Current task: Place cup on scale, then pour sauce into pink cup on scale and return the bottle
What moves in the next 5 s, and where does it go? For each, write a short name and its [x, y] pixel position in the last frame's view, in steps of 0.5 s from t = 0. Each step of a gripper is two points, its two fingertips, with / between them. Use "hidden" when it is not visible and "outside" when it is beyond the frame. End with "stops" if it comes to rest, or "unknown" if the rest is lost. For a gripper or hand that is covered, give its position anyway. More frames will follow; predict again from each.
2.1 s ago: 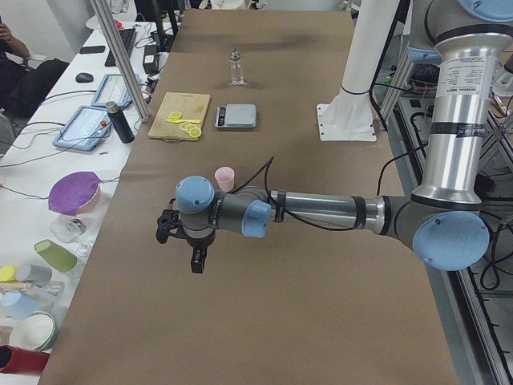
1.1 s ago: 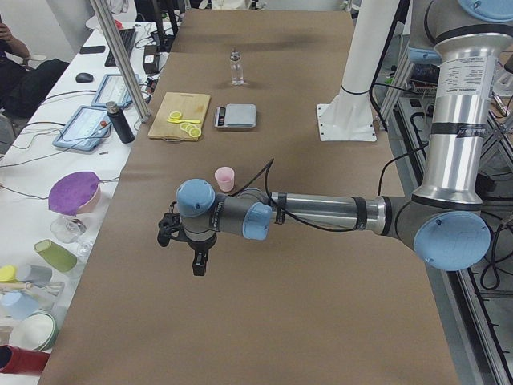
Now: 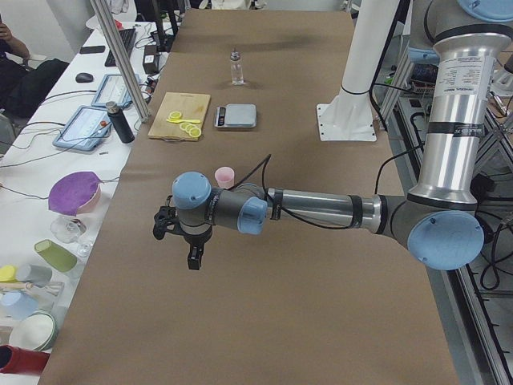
pink cup: [224, 179] [224, 179] [224, 179] [224, 179] [224, 179] [224, 179] [224, 179] [224, 177] [220, 159] [217, 141] [214, 122]
robot's left gripper: [197, 264]/[203, 237] [190, 243]/[197, 217] [201, 199]/[204, 179] [212, 177]/[213, 158] [217, 175]/[217, 158] [216, 185]/[216, 169] [220, 191]/[221, 176] [224, 191]/[224, 177] [226, 186]/[226, 183] [219, 173]/[219, 173] [218, 125]/[218, 125]

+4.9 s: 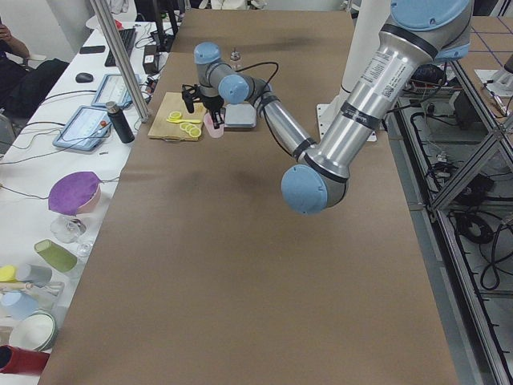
pink cup: [213, 125] [223, 97] [226, 92] [235, 100] [240, 103] [242, 104] stops
robot's left gripper: [217, 129]/[217, 129] [228, 101]/[228, 100] [229, 92]/[229, 92] [239, 103]/[239, 103] [244, 108]/[244, 108] [245, 105]/[245, 103] [238, 106]/[232, 94] [226, 114]/[220, 99] [224, 122]/[218, 107] [224, 125]/[218, 110] [224, 126]/[218, 112]
robot's right gripper: [251, 4]/outside [249, 3]/outside [244, 2]/outside [244, 3]/outside [245, 5]/[243, 1] [244, 5]/[242, 1] [244, 5]/[241, 0] [245, 11]/[243, 6] [251, 28]/[249, 22] [263, 41]/[259, 34] [259, 53]/[256, 44]

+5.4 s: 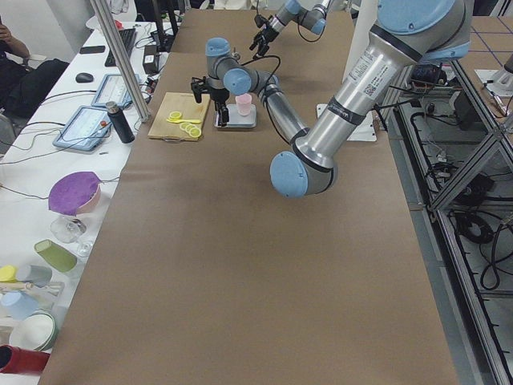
clear glass sauce bottle: [236, 68] [236, 68] [236, 68] [236, 68] [236, 68] [236, 68] [236, 67] [232, 63] [230, 60] [231, 61] [234, 63]
robot's left gripper: [224, 126]/[218, 112] [223, 127]/[218, 113] [222, 130]/[217, 115] [222, 132]/[217, 117] [222, 132]/[217, 118] [222, 132]/[216, 118] [222, 132]/[216, 118] [221, 132]/[216, 117] [217, 133]/[212, 118] [204, 141]/[200, 125] [202, 147]/[198, 130]
robot's right gripper: [254, 59]/[251, 50] [252, 64]/[249, 54] [249, 70]/[246, 60] [246, 74]/[243, 64] [242, 73]/[239, 62] [239, 74]/[236, 63] [238, 73]/[235, 63] [235, 70]/[233, 63] [227, 64]/[225, 55] [227, 65]/[225, 53] [235, 70]/[232, 57]

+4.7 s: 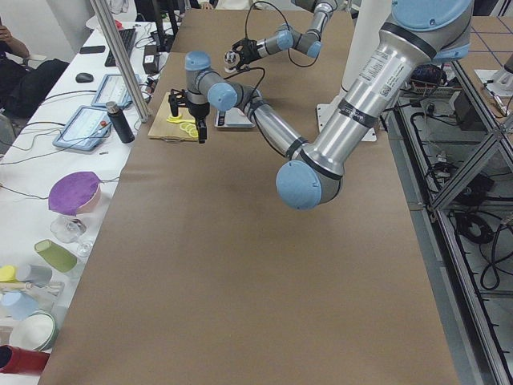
clear glass sauce bottle: [231, 62] [236, 64] [237, 65] [235, 67] [234, 68] [233, 69] [233, 70] [234, 73] [233, 66] [230, 53] [229, 49]
robot's left gripper: [202, 143]/[198, 127] [202, 149]/[198, 133] [199, 155]/[196, 139] [198, 157]/[195, 140] [197, 159]/[194, 142] [196, 161]/[193, 145] [196, 162]/[193, 146] [196, 162]/[193, 145] [195, 160]/[192, 144] [194, 157]/[191, 141] [194, 154]/[191, 138]
robot's right gripper: [230, 68]/[228, 55] [236, 70]/[233, 57] [236, 68]/[233, 55] [236, 69]/[233, 57] [234, 75]/[231, 64] [232, 74]/[230, 64] [232, 73]/[230, 63] [232, 76]/[231, 64] [233, 79]/[231, 66] [230, 60]/[228, 48] [230, 51]/[229, 42]

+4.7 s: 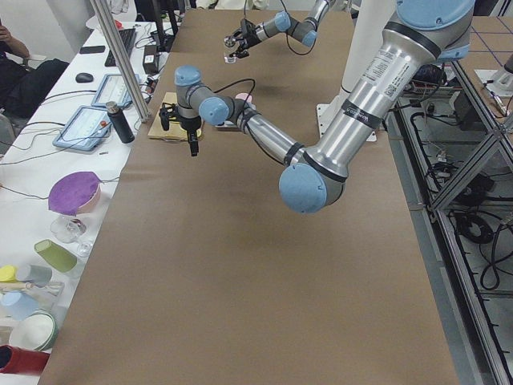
robot's right gripper: [230, 55]/[228, 44] [230, 52]/[229, 44] [227, 53]/[226, 47] [227, 56]/[227, 50] [227, 58]/[227, 52] [228, 60]/[228, 53] [229, 61]/[228, 54] [229, 61]/[228, 54] [230, 61]/[230, 51] [239, 56]/[238, 47] [245, 43]/[243, 36]

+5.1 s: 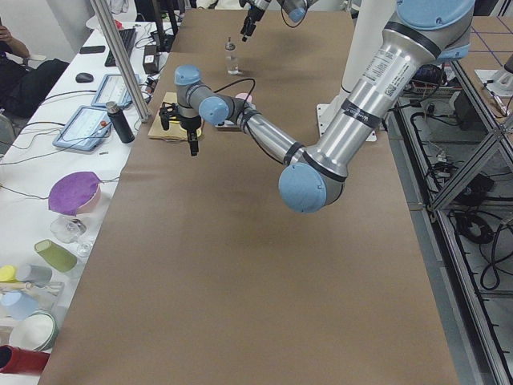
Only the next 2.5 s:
robot's left gripper: [194, 156]/[191, 139] [194, 156]/[191, 139] [175, 174]/[178, 157] [150, 225]/[157, 203] [169, 260]/[173, 232] [175, 265]/[178, 236]
robot's right gripper: [243, 39]/[242, 32] [232, 16]/[231, 8] [232, 7]/outside [241, 8]/outside [246, 4]/outside [247, 2]/outside

